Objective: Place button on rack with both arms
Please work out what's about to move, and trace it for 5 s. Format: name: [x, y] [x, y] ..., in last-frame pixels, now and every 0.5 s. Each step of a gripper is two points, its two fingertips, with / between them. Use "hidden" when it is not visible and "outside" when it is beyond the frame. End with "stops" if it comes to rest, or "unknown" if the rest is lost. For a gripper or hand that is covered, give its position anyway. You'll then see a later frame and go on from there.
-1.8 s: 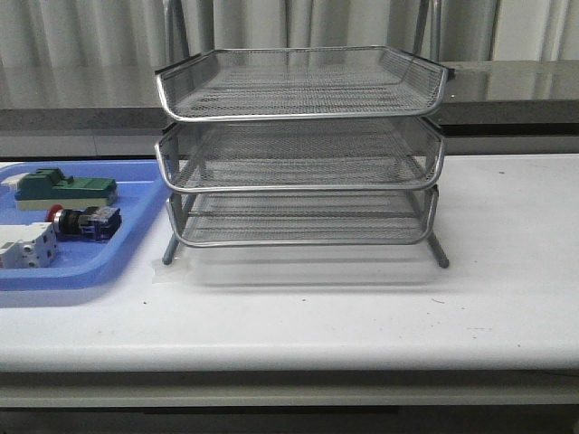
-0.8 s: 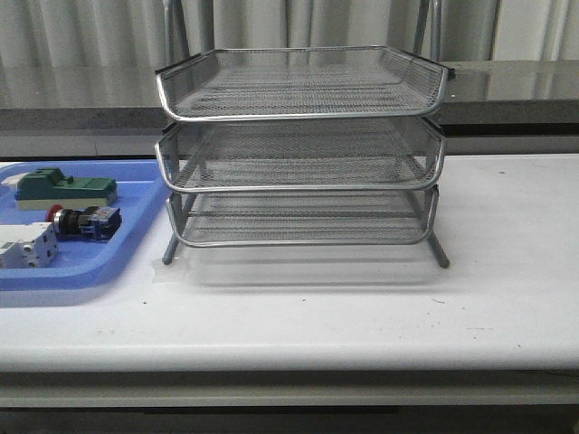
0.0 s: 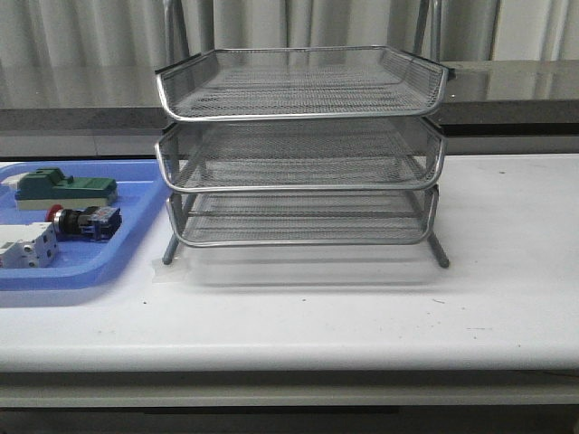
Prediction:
silver wire mesh tray: [300, 154] [300, 154] [300, 154] [300, 153] [299, 152] [298, 153] [298, 171] [302, 198] [305, 202] stops
robot's right gripper: outside outside [508, 79]/[546, 120] [444, 142]/[474, 176] [407, 157]/[432, 189] [414, 175]/[422, 183] [427, 220]/[436, 230] [464, 269]/[476, 281] [479, 233]/[515, 263] [512, 156]/[565, 191] outside

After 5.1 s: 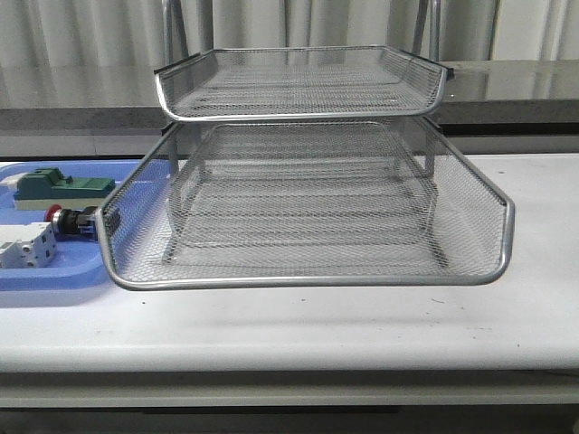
robot's left gripper: outside outside outside outside outside outside outside outside outside/[13, 98] outside/[33, 97] [63, 141]/[84, 156]

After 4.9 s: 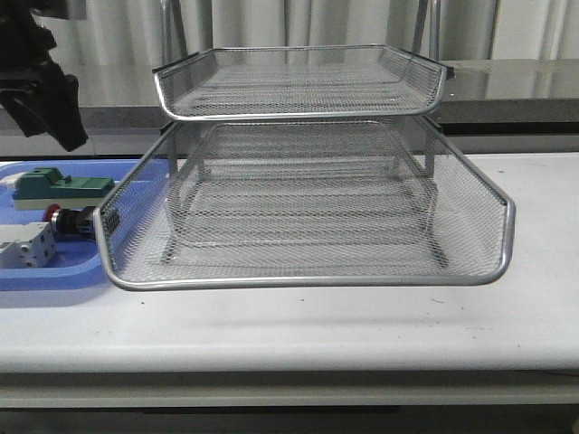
red push button switch: [84, 222] [84, 222] [84, 222] [84, 223] [82, 208] [70, 110] hidden [246, 55] [269, 114] [286, 159] [303, 204]
robot's left gripper: [47, 131]/[74, 143] [88, 182]/[94, 201] [90, 203]/[93, 224] [92, 228]/[95, 248] [93, 232]/[94, 243] [82, 115]/[88, 125] outside [250, 39]/[255, 52] [292, 129]/[298, 144] [293, 146]/[301, 169] [293, 137]/[306, 162]

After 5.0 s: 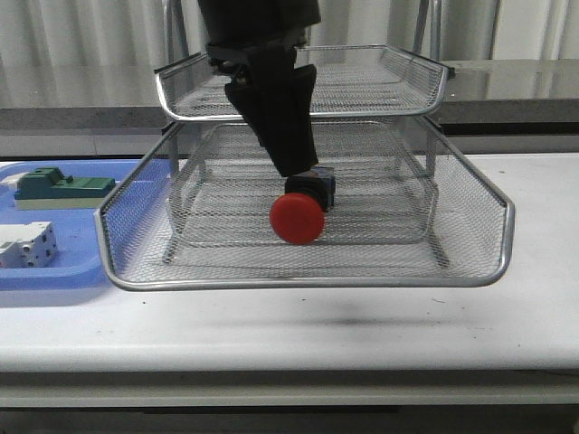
red push button switch: [303, 204] [303, 204] [303, 204] [303, 204] [303, 204] [303, 204] [303, 204] [303, 204] [303, 204] [301, 200] [298, 184]
silver wire mesh tray: [306, 203] [306, 203] [306, 203] [306, 203] [306, 203] [306, 203] [306, 203] [306, 203] [306, 203] [304, 198] [301, 184]
robot's left gripper: [293, 137]/[306, 162] outside outside outside outside outside outside stops
robot's right gripper: outside outside outside outside outside outside outside outside [495, 267]/[495, 267] [380, 362]/[380, 362] [317, 287]/[317, 287]

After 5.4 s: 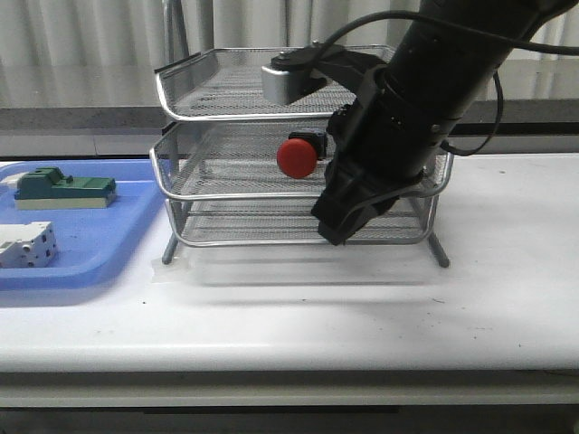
robot's right gripper: [328, 235]/[328, 235] [336, 242]/[336, 242] [446, 112]/[446, 112] outside outside outside outside outside outside outside outside

